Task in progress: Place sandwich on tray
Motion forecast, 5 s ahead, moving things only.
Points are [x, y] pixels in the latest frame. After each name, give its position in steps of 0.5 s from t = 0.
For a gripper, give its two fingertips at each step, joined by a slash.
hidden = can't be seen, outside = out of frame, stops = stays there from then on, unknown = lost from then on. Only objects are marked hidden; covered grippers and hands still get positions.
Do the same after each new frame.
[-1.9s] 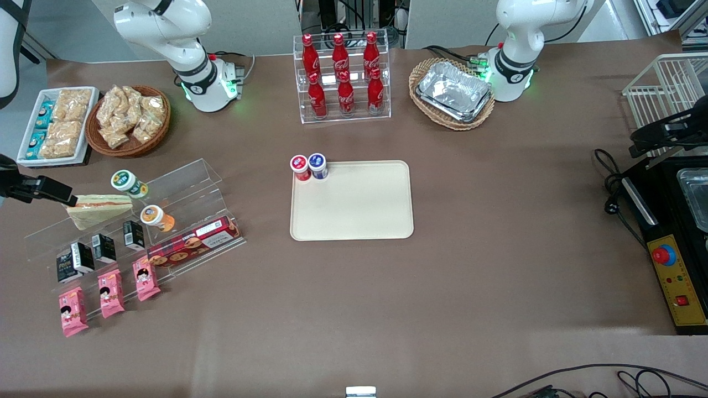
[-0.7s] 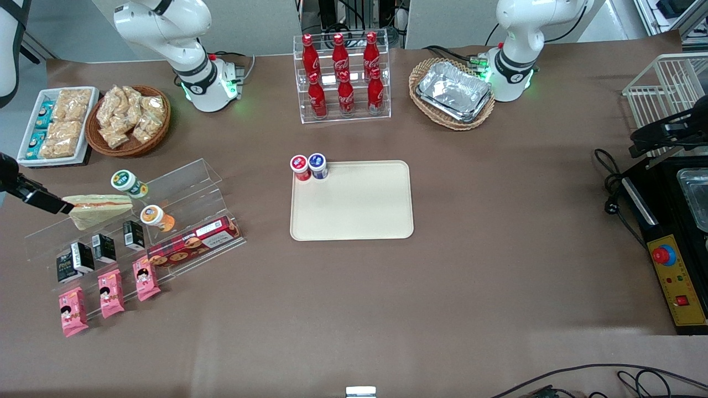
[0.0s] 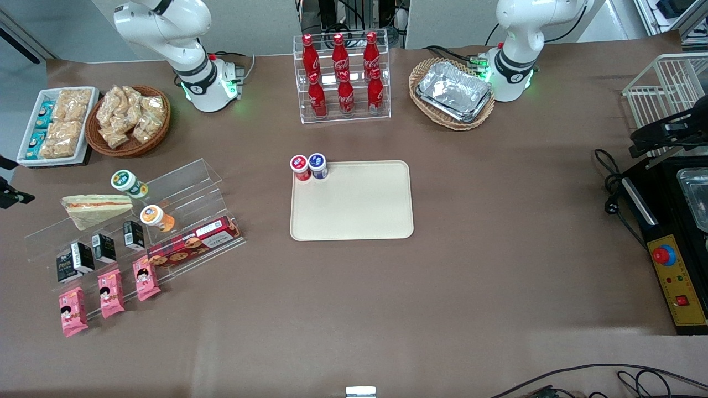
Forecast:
wrapped triangular sandwich: [97, 209] [97, 209] [97, 209] [97, 209] [97, 209] [97, 209] [96, 209] [82, 210] [62, 205] [69, 198] [149, 201]
gripper: [16, 169]/[31, 200] [44, 183]/[55, 213] [67, 185]/[77, 212] [81, 190]/[91, 216] [79, 192]/[88, 218] [79, 197]/[88, 224] [81, 203]/[90, 223] [68, 211]/[73, 221] [47, 205]/[50, 212] [54, 200]/[58, 205] [134, 205]/[139, 210]

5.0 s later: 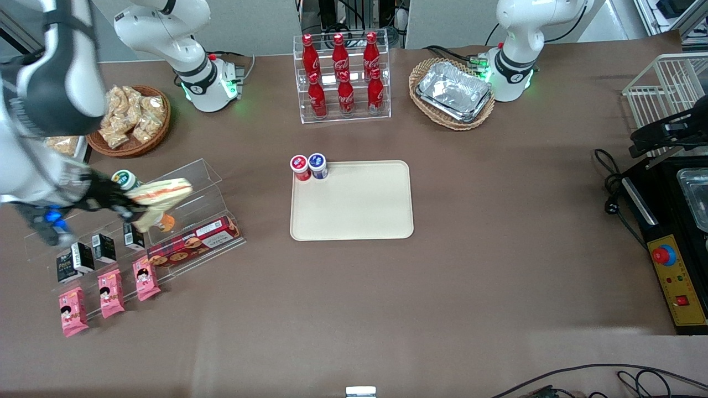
wrapped triangular sandwich: [156, 201] [245, 187] [296, 196] [328, 206] [339, 214] [343, 218] stops
gripper: [141, 204]/[147, 210] [228, 191]/[234, 197] [286, 195]/[290, 202] [322, 203]/[325, 210] [332, 212]/[335, 219] [334, 214]/[337, 222] [334, 215]/[339, 227] [331, 209]/[339, 235] [305, 214]/[321, 239] [243, 224]/[269, 243] [163, 237]/[192, 250]

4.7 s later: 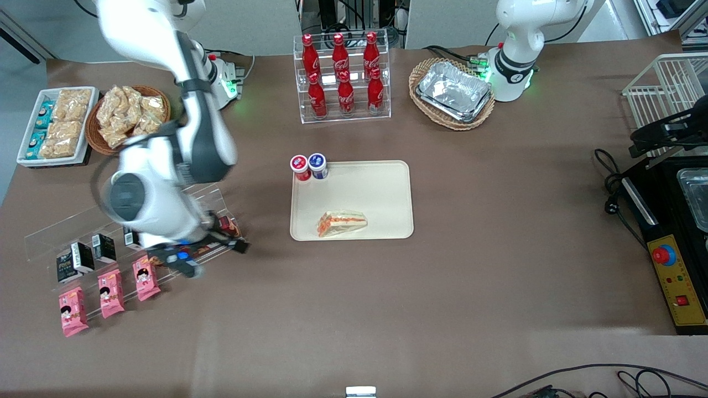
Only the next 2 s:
gripper: [215, 231]/[243, 247] [147, 240]/[177, 251] [92, 236]/[122, 246] [41, 223]/[75, 229] outside/[29, 213]

